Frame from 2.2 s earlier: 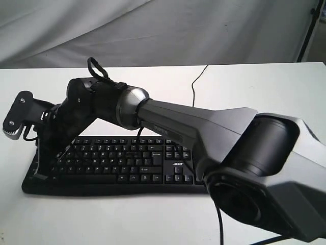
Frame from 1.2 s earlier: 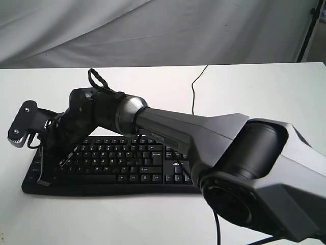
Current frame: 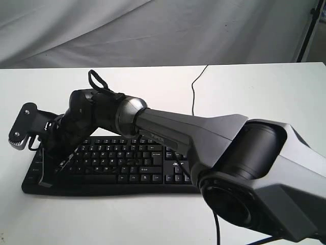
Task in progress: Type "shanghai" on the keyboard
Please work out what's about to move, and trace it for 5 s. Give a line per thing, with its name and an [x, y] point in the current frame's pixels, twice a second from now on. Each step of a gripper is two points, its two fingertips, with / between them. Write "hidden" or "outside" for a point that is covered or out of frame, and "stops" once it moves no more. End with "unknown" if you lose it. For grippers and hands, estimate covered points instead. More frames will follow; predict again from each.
robot's right gripper: [43, 161]/[43, 161] [44, 165]/[44, 165] [41, 160]/[41, 160] [47, 155]/[47, 155] [83, 136]/[83, 136] [102, 140]/[102, 140] [103, 148]/[103, 148] [102, 152]/[102, 152] [104, 154]/[104, 154] stops

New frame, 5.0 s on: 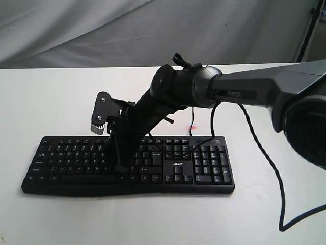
robot's right gripper: [105, 154]/[105, 154] [106, 157]/[106, 157] [104, 153]/[104, 153] [103, 151]/[103, 151] [86, 106]/[86, 106] [109, 3]/[109, 3] outside stops

